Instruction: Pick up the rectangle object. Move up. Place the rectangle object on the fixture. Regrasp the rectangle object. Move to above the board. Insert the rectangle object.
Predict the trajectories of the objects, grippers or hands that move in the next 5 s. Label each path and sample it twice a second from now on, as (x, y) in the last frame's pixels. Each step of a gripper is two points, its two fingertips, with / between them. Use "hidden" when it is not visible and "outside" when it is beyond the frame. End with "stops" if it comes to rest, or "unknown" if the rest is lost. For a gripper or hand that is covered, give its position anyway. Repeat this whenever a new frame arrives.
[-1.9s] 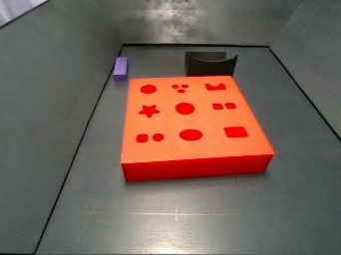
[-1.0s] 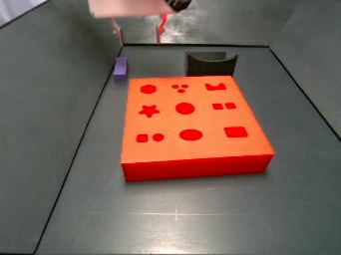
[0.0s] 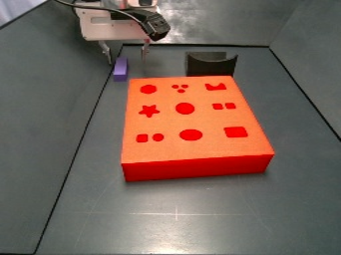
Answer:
purple rectangular block: (120, 69) (120, 69) (124, 70) (125, 71) (125, 71) (126, 72) (127, 72) (127, 74) (126, 75) (126, 60) (124, 40)
gripper: (143, 62)/(114, 63) (146, 63)/(118, 64) (154, 65)/(126, 67) (153, 68)/(125, 68) (150, 74)/(124, 69) (149, 75)/(125, 69) (141, 74)/(131, 70) (142, 75)/(132, 71) (142, 75)/(132, 72) (142, 61)/(131, 57) (141, 44)/(130, 41)

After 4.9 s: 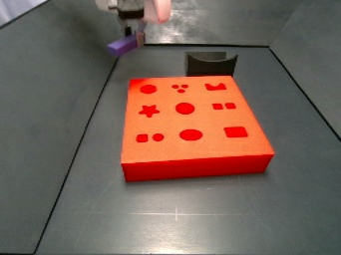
purple rectangular block: (125, 45) (121, 23) (130, 14) (142, 7) (164, 9) (182, 9) (197, 1) (205, 0) (208, 17) (211, 35) (211, 51)
gripper: (141, 47)/(131, 44) (140, 26)/(128, 24) (140, 5)/(127, 4) (157, 8)/(142, 8) (175, 9)/(159, 11) (190, 10)/(175, 12) (203, 3)/(187, 4) (215, 3)/(199, 3) (220, 14)/(204, 14) (217, 43)/(202, 43) (216, 64)/(203, 64)

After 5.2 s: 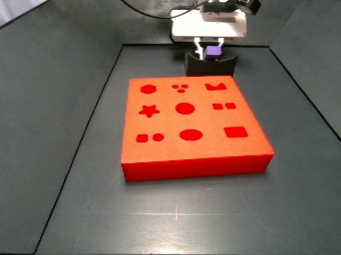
gripper: (216, 64)/(203, 64) (227, 58)/(197, 58) (232, 34)/(200, 35) (238, 17)/(202, 16) (245, 3)/(205, 0) (243, 3)/outside (241, 0)/outside outside outside outside (233, 7)/(197, 5)

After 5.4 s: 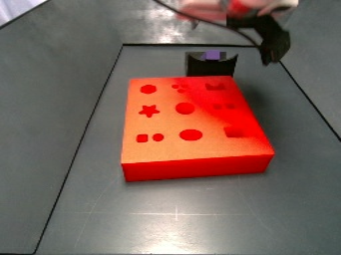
purple rectangular block: (210, 59) (209, 59) (210, 53) (214, 34) (218, 14) hidden hidden hidden hidden hidden (204, 28)
gripper: (229, 28)/(195, 28) (225, 49)/(194, 49) (217, 56)/(203, 56) (221, 34)/(207, 34) (227, 7)/(212, 7) outside outside outside outside outside outside

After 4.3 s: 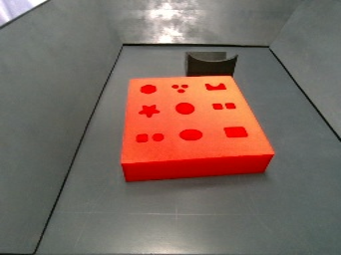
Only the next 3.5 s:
purple rectangular block: hidden hidden (208, 33) (227, 60) (237, 81) (242, 95) (246, 102) (249, 107)
gripper: outside outside (227, 23)/(196, 21) (244, 56)/(216, 57) (249, 73)/(225, 74) (255, 89)/(231, 91) (258, 96)/(235, 97) (261, 101)/(238, 101)

